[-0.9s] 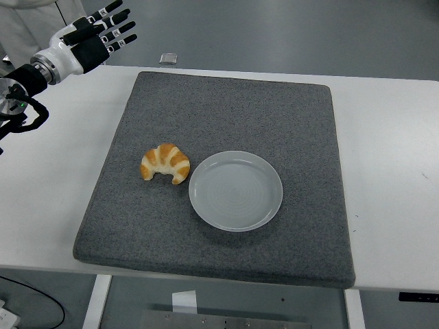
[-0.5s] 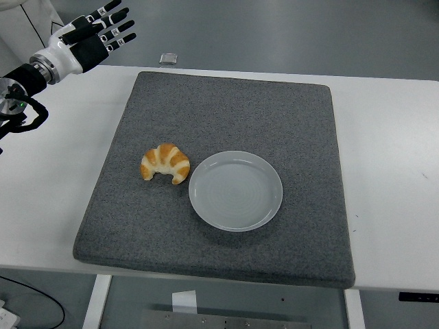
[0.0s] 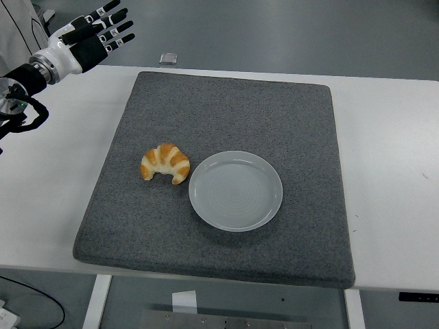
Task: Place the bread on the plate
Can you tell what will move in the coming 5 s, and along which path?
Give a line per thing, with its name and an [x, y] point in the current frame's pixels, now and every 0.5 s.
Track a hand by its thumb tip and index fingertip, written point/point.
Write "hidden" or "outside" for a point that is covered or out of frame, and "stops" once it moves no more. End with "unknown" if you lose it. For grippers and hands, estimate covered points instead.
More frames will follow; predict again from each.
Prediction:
croissant: [165, 162] [165, 162] [165, 162] [165, 162] [165, 162] [165, 162] [165, 162] [164, 162] [160, 158] [153, 107] [175, 68]
black and white robot hand: [126, 11]/[119, 1] [150, 46]/[146, 11] [147, 100]/[164, 44] [142, 137]/[172, 84] [151, 171]/[184, 123] [164, 181]/[193, 135] [167, 183]/[195, 140] [169, 177]/[188, 155] [165, 172]/[183, 153] [158, 120]/[177, 103] [180, 85]/[202, 65]

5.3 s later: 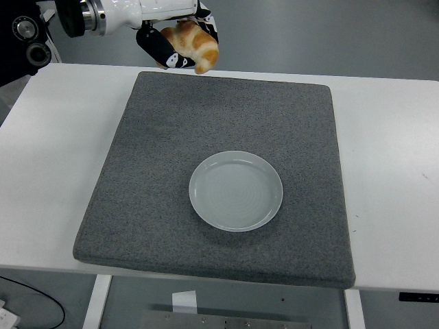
croissant: [188, 45] [238, 68] [249, 114] [242, 155] [240, 178] [241, 182] stops
black and white robot hand: [193, 63]/[217, 42] [243, 87]/[269, 67] [252, 130]/[278, 113] [245, 168]/[269, 153] [242, 190]/[265, 177] [243, 195]/[269, 180] [238, 198]/[274, 174] [236, 181]/[275, 141] [219, 122]/[243, 66] [175, 57]/[182, 11] [132, 32]/[135, 4]

